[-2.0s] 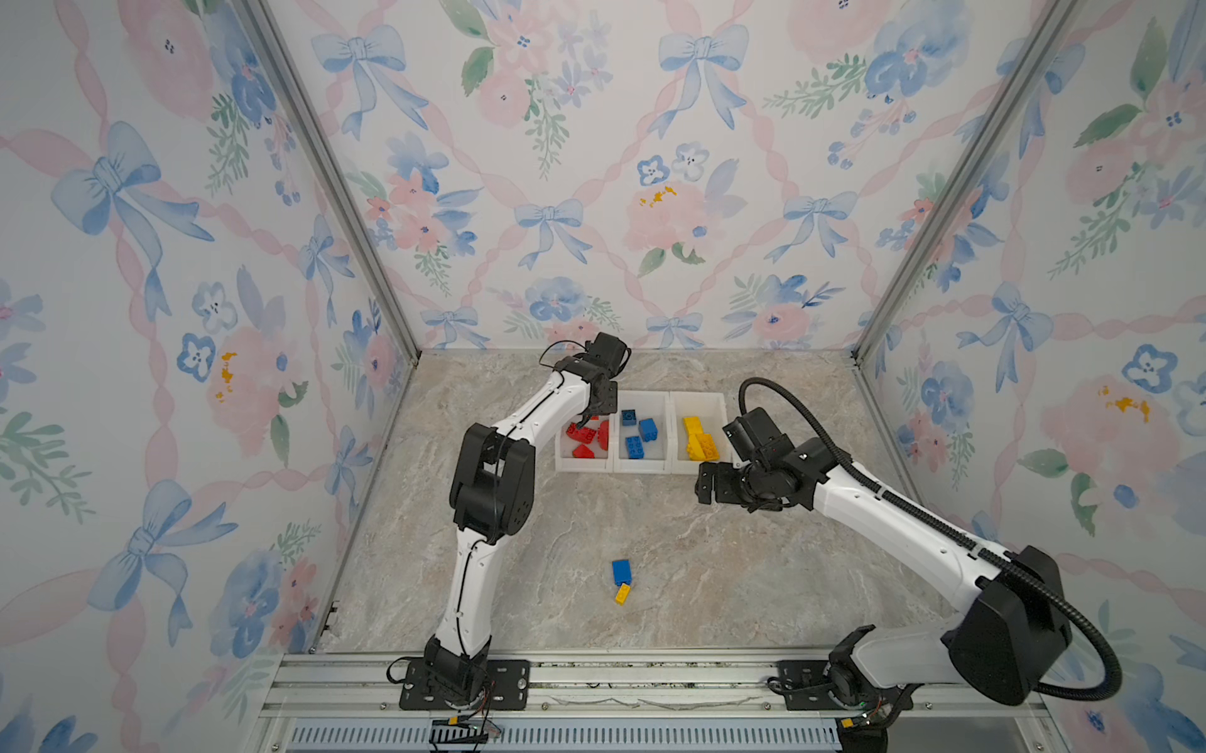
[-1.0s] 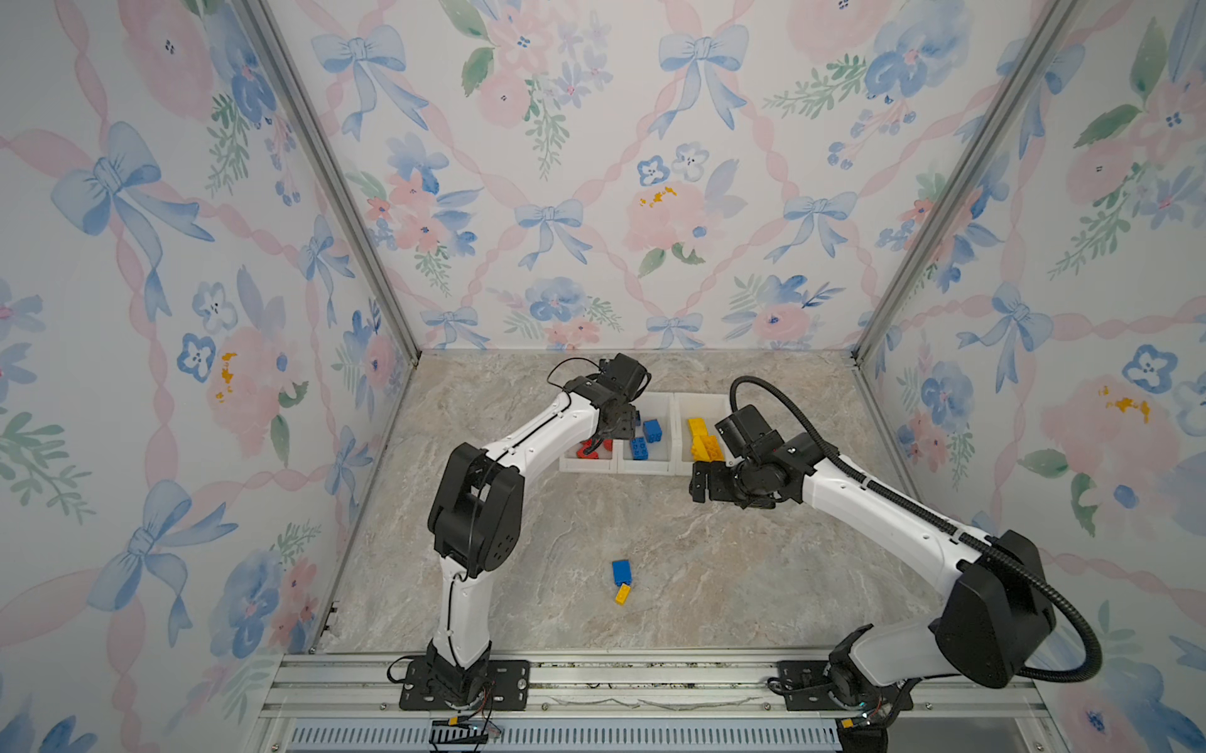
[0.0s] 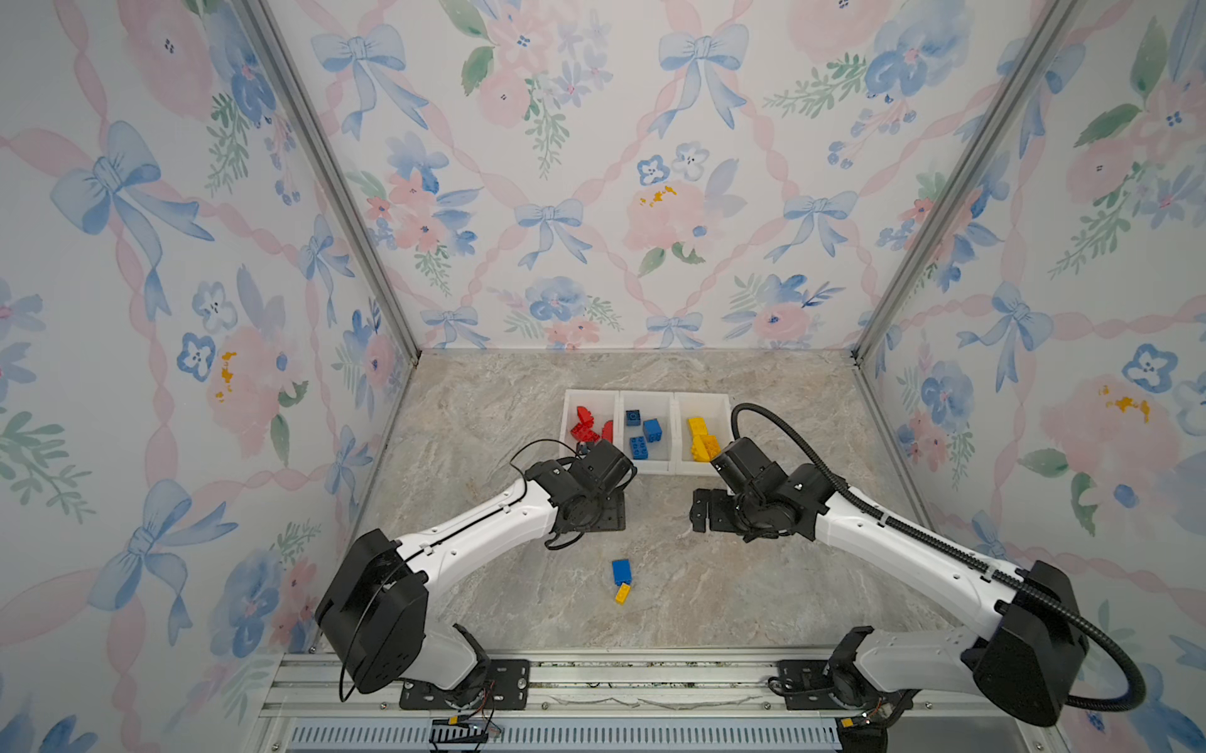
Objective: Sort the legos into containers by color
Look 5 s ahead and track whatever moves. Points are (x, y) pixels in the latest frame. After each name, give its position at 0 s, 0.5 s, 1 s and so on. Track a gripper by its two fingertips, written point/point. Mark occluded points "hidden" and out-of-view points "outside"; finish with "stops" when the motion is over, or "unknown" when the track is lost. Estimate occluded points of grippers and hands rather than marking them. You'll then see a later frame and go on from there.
blue lego brick: (622, 570) (622, 570) (622, 570) (622, 570) hidden hidden hidden hidden hidden (635, 433) (635, 433)
robot's left gripper: (578, 519)/(617, 516) (595, 557)/(629, 554) (605, 575)/(636, 573) (614, 575)/(630, 573) (636, 528)/(649, 526) (644, 443)/(657, 441) (637, 434)/(652, 433) (631, 434)/(658, 432) (635, 455)/(664, 457) (619, 508)/(650, 513) (611, 554)/(637, 563)
robot's right gripper: (691, 517)/(740, 521) (711, 513)/(760, 520) (732, 518)/(781, 528) (740, 520)/(789, 531) (739, 521)/(788, 531) (739, 519)/(788, 530) (740, 512)/(789, 525) (739, 512)/(788, 526) (741, 513)/(789, 527) (746, 518)/(795, 532) (750, 525)/(799, 540)

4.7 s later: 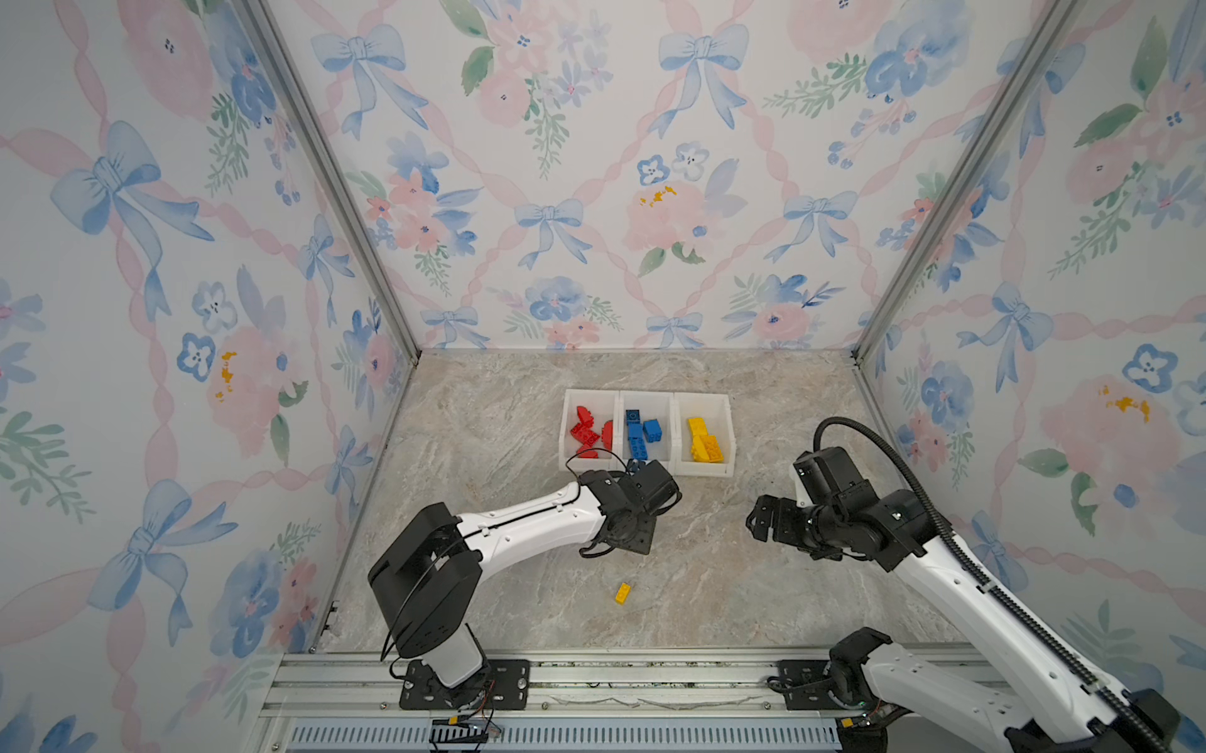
small yellow lego brick: (622, 593) (622, 593) hidden hidden hidden hidden hidden hidden hidden hidden (688, 450)
robot's left gripper: (612, 532)/(642, 539) (613, 571)/(637, 582) (613, 585)/(635, 597) (612, 592)/(630, 601) (618, 594)/(625, 598) (632, 584)/(638, 587) (673, 540)/(679, 542) (694, 483)/(700, 484) (702, 438)/(708, 439) (694, 431)/(700, 431) (684, 426)/(708, 429)
robot's right gripper: (748, 522)/(797, 536) (752, 528)/(801, 542) (755, 530)/(804, 544) (754, 530)/(804, 545) (755, 530)/(805, 544) (759, 532)/(808, 546) stops

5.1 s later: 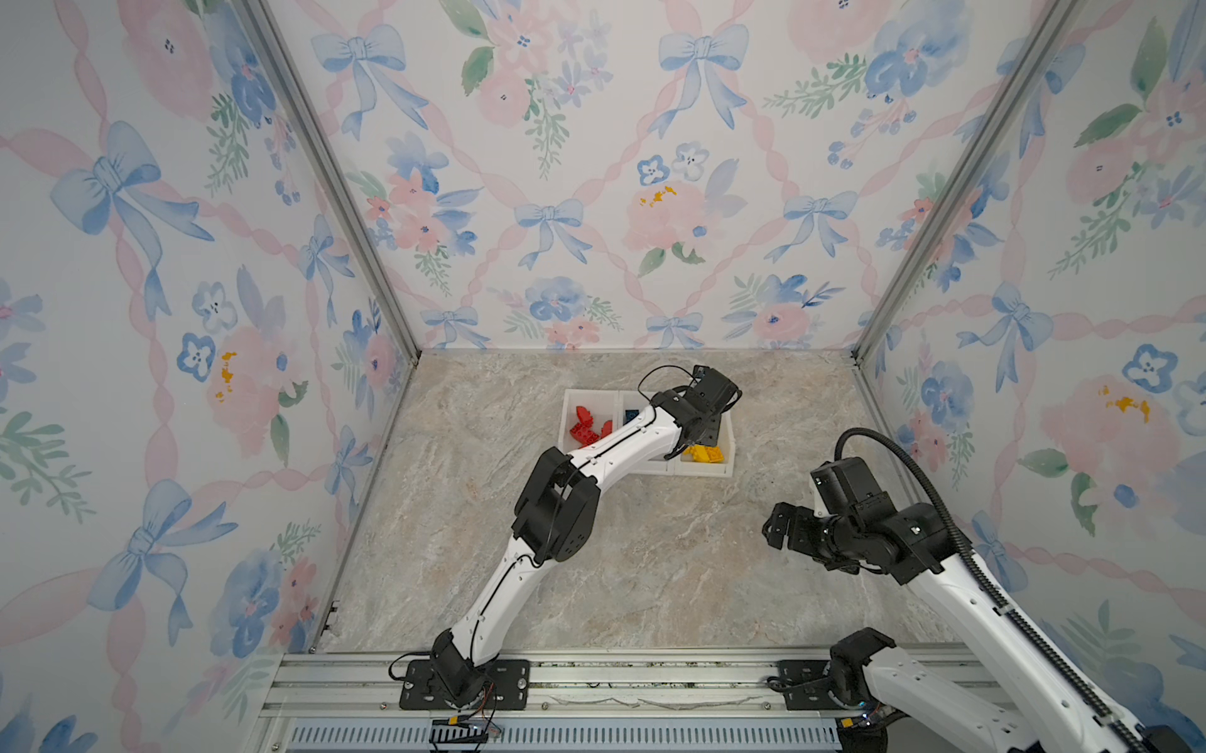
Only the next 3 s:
robot's left gripper: (683, 425)/(709, 429) (672, 395)/(708, 400) (586, 418)/(629, 423) (488, 445)/(535, 440) (465, 451)/(510, 444) (461, 460)/(506, 452) (458, 459)/(504, 450)
robot's right gripper: (765, 529)/(815, 547) (760, 495)/(808, 510) (755, 457)/(801, 469) (777, 443)/(824, 452) (783, 442)/(829, 446) (777, 462)/(822, 465) (776, 454)/(822, 457)

